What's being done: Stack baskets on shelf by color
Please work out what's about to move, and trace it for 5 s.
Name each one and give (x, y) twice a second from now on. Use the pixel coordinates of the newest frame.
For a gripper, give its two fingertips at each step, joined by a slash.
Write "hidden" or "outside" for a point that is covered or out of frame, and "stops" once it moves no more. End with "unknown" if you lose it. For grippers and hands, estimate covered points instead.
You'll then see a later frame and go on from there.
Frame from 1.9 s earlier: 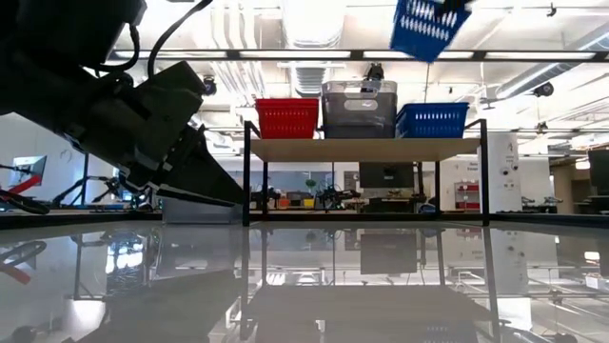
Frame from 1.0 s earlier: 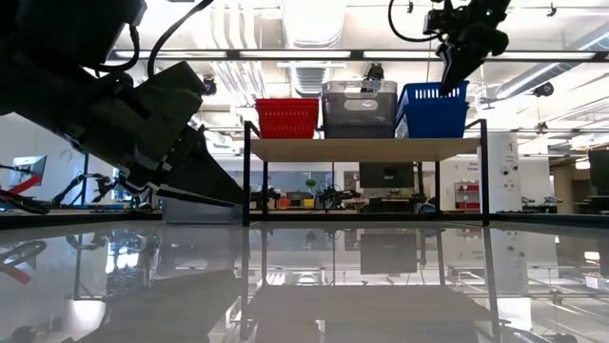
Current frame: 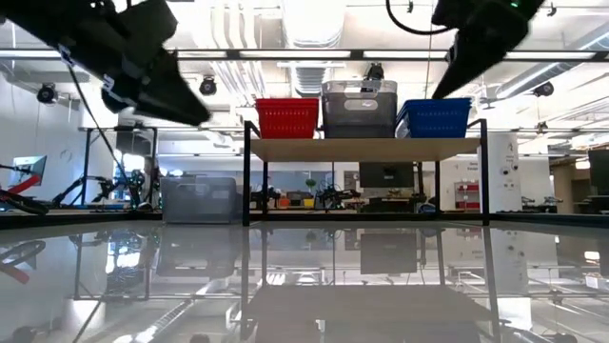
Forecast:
translucent gray basket: (200, 200) (200, 200) (200, 200) (163, 198) (226, 99) (282, 45) (324, 59) (350, 66) (349, 64) (348, 62) (359, 81)
robot's left gripper: (203, 122)/(210, 118) (187, 153)/(190, 156) (200, 185)/(200, 194) (159, 216)/(159, 216) (140, 129)/(140, 129) outside (366, 15)/(366, 15) (364, 80)/(364, 80) (365, 67)/(365, 67) stops
robot's right gripper: (434, 91)/(433, 93) (494, 98)/(484, 103) (478, 167)/(472, 168) (451, 164)/(445, 163) (521, 101)/(512, 104) (552, 115)/(542, 117) (553, 146)/(542, 147) (543, 170)/(534, 170) (544, 181)/(534, 179) stops

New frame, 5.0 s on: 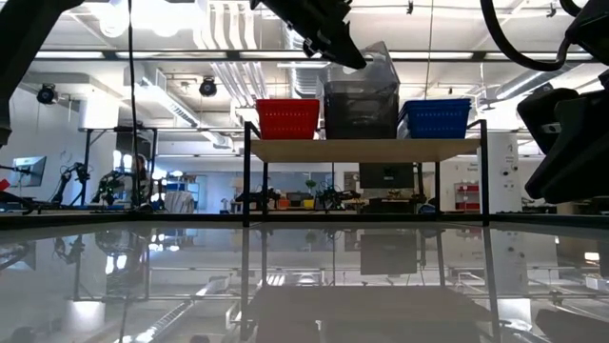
translucent gray basket: (359, 81) (360, 77) (355, 66) (358, 80) (356, 79) (354, 85) (352, 89) (354, 83) (357, 75) stops
robot's left gripper: (361, 65)/(364, 64) (365, 56)/(365, 56) (358, 42)/(358, 42) (361, 61)/(361, 61) (360, 46)/(361, 45) (345, 44)/(346, 45) (345, 49)/(347, 53) (345, 66)/(349, 68) (351, 56)/(351, 56) (346, 35)/(346, 35) (339, 41)/(339, 41)
robot's right gripper: (544, 180)/(534, 179) (544, 180)/(534, 179) (533, 175)/(524, 174) (525, 172)/(518, 171) stops

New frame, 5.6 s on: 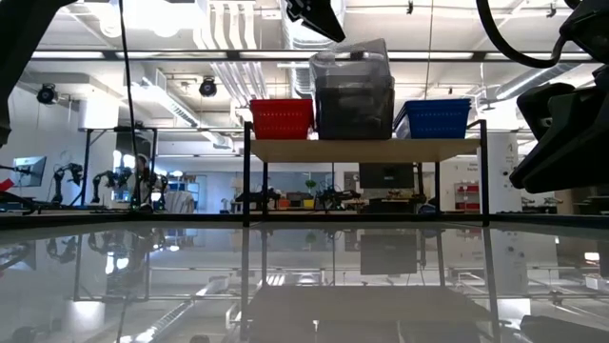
translucent gray basket: (351, 78) (355, 92) stops
robot's left gripper: (340, 39)/(342, 39) (338, 45)/(340, 45) (293, 53)/(294, 52) (228, 66)/(228, 65) (186, 80)/(186, 79) (160, 81)/(159, 79) (157, 102)/(157, 101) (154, 97)/(153, 96) (155, 101)/(154, 101) stops
robot's right gripper: (525, 173)/(518, 171) (519, 169)/(512, 168) (545, 203)/(545, 203) (462, 126)/(462, 126) (485, 73)/(485, 73) (507, 62)/(507, 62) (516, 68)/(516, 68) stops

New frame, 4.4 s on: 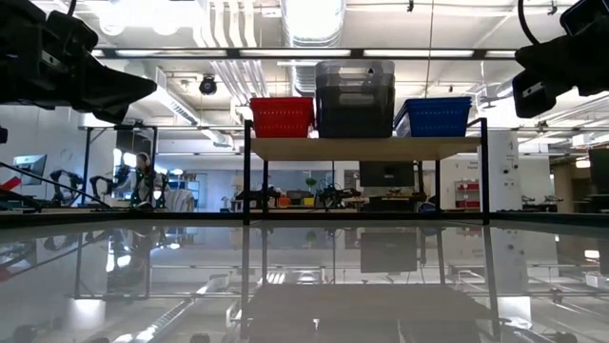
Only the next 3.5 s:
robot's right gripper: (519, 71)/(518, 71) (519, 70)/(519, 70) (480, 91)/(480, 91) stops

